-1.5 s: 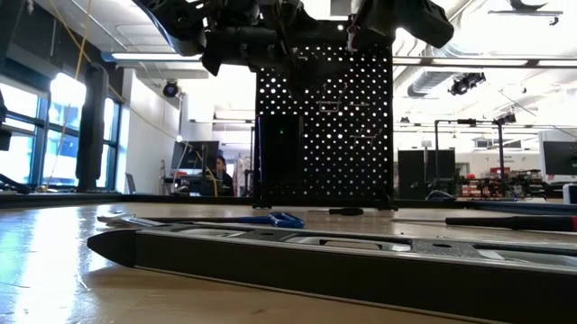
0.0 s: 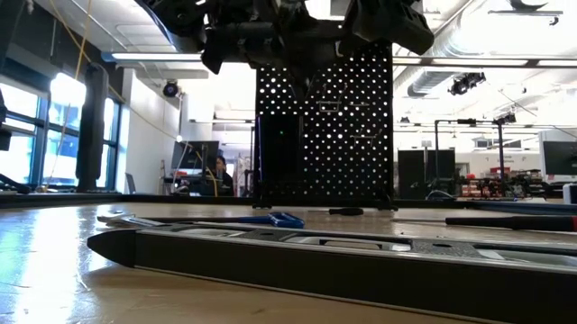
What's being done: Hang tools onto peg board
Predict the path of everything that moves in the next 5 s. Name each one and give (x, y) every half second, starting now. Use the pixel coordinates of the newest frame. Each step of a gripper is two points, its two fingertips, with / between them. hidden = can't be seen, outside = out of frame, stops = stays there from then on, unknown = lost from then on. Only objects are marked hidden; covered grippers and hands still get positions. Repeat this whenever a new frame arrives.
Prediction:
robot's left gripper: (349, 53)/(347, 40) (349, 52)/(346, 40) (345, 61)/(343, 49) (311, 59)/(311, 53) (276, 77)/(278, 74) (268, 57)/(268, 54) (277, 78)/(279, 76) (281, 107)/(283, 106) (282, 104)/(287, 102) (257, 74)/(249, 63) (209, 96)/(174, 81)
robot's right gripper: (341, 49)/(340, 44) (343, 51)/(342, 45) (370, 48)/(368, 34) (401, 51)/(399, 37) (415, 52)/(411, 39) (430, 51)/(425, 38) (452, 75)/(446, 62) (447, 72)/(443, 59) (445, 71)/(441, 57) (446, 70)/(440, 58) (440, 66)/(432, 56)

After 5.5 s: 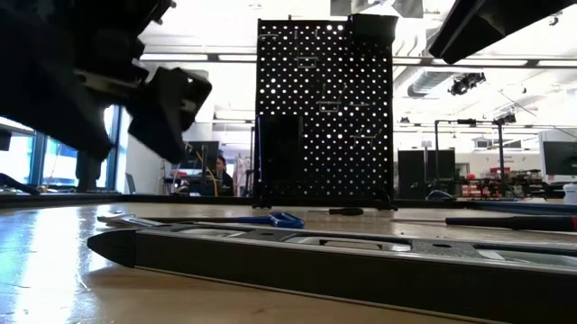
black and silver spirit level: (361, 267) (370, 268) (379, 268) (390, 241) (419, 131) hidden hidden hidden hidden hidden hidden
robot's left gripper: (179, 157)/(109, 152) (237, 201)/(155, 216) (265, 267)/(192, 297) (267, 257)/(225, 273) (304, 120)/(283, 108) (315, 52)/(314, 47) (320, 8)/(327, 1) (320, 4)/outside outside outside outside
robot's right gripper: (446, 61)/(436, 56) (451, 68)/(434, 72) (520, 32)/(465, 55) outside/(503, 105) outside outside outside outside/(441, 5) (390, 41)/(408, 49) (260, 25)/(277, 43) outside

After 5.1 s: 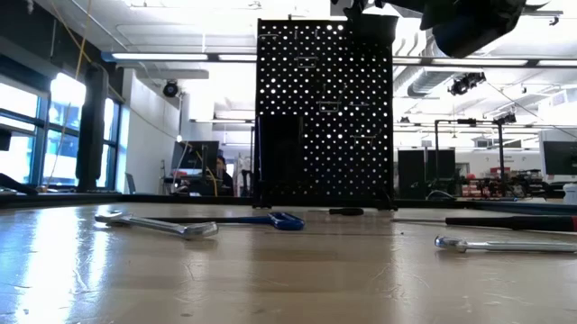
black and silver spirit level: hidden hidden hidden hidden (265, 6) (275, 12) (276, 14) (277, 17) (275, 18) (274, 20) (281, 37)
robot's left gripper: outside outside outside outside outside outside outside outside outside outside (303, 32)/(303, 32)

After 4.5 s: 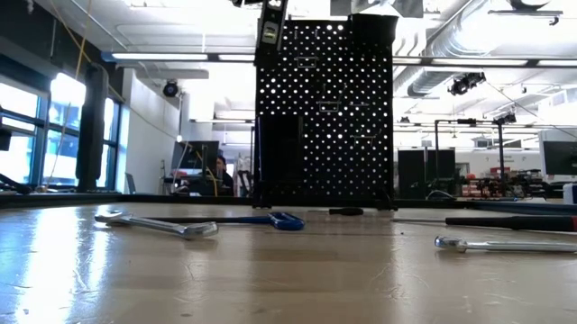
black and silver spirit level: (274, 20) (281, 37) (287, 54) (291, 65) (290, 67) (292, 74) (292, 104) (286, 108) (283, 109) (282, 119) (281, 124)
robot's left gripper: outside (303, 32)/(303, 32) (305, 55)/(306, 55) (302, 70)/(302, 71) (299, 79)/(300, 79) (294, 94)/(294, 94) (297, 87)/(297, 87) (296, 66)/(296, 66) (287, 79)/(287, 79) (283, 85)/(284, 85) (282, 73)/(283, 69)

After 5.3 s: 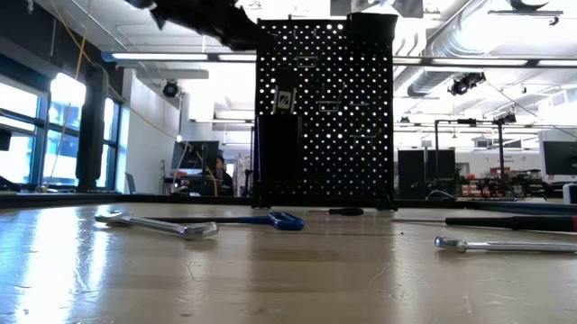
robot's left gripper: (274, 47)/(273, 41) (235, 28)/(224, 14) (210, 78)/(187, 61) (145, 161)/(108, 153) (155, 216)/(119, 225) (141, 231)/(106, 242) (119, 241)/(118, 241) (135, 209)/(135, 209) (137, 195)/(136, 195) (139, 197)/(115, 200) (138, 197)/(114, 200)
robot's right gripper: outside outside (416, 50)/(399, 66) (405, 49)/(390, 70) (365, 70)/(354, 89) (353, 70)/(344, 90) (350, 64)/(342, 85) (352, 62)/(342, 85) (292, 119)/(286, 132) (233, 172)/(233, 173) (228, 184)/(229, 185)

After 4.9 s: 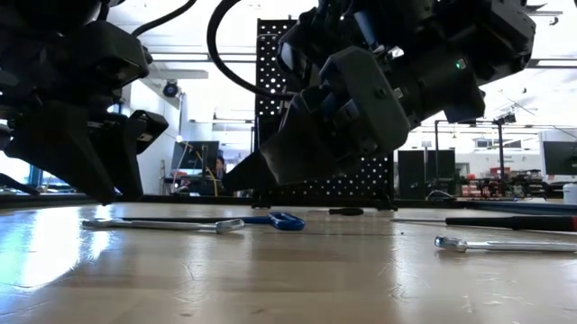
silver combination wrench: (163, 225) (163, 225) (162, 216) (163, 213) (163, 213) (163, 212) (165, 212) (169, 211) (177, 180) (190, 122) (219, 41)
robot's left gripper: (138, 197)/(114, 200) (141, 193)/(117, 196) (140, 194)/(115, 196) (142, 200)/(120, 206) (159, 189)/(139, 198) (162, 205)/(139, 212) (156, 210)/(136, 215) (157, 209)/(137, 214) (161, 181)/(142, 184) (174, 132)/(160, 134) (214, 54)/(211, 55)
robot's right gripper: (228, 184)/(228, 184) (233, 196)/(233, 196) (224, 237)/(225, 236) (222, 239)/(223, 238) (223, 240)/(224, 239) (223, 240)/(224, 239) (223, 239)/(224, 239) (223, 237)/(224, 236) (249, 191)/(253, 190) (312, 78)/(315, 81) outside/(378, 9)

